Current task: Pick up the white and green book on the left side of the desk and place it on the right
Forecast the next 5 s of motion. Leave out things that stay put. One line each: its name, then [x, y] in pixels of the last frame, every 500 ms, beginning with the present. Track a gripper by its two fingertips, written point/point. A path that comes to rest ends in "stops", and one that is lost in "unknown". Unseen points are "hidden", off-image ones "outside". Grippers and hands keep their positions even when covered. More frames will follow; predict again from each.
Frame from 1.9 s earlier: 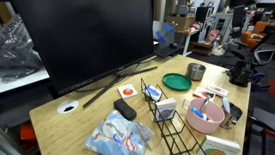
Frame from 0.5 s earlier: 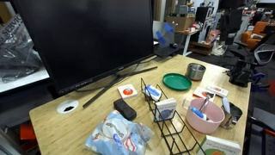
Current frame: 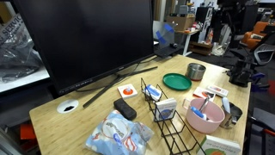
gripper: [215, 41]/[231, 47] [212, 43]/[231, 49] [195, 57]/[224, 68] [195, 56]/[224, 66] [186, 102]/[228, 134] [183, 122]/outside [178, 133]/outside outside outside outside outside

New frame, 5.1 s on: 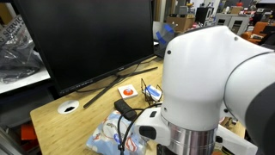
small white and green book: hidden hidden [151, 153] [158, 135] [170, 102] [182, 70] [186, 66] [187, 75] [188, 85] [183, 95] [181, 95]
gripper: outside outside outside [152, 119]/[153, 123] [158, 69]/[159, 71] [189, 54]/[189, 55] [192, 56]/[192, 57] [194, 65]/[193, 67] [192, 81]/[192, 82] [187, 92]/[187, 94] [185, 92]/[185, 94]

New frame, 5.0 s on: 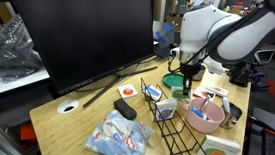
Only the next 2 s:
gripper: [185, 92]/[185, 94] [185, 92]/[185, 94] [189, 96]/[189, 105] [188, 92]/[188, 105] [186, 81]/[185, 93]

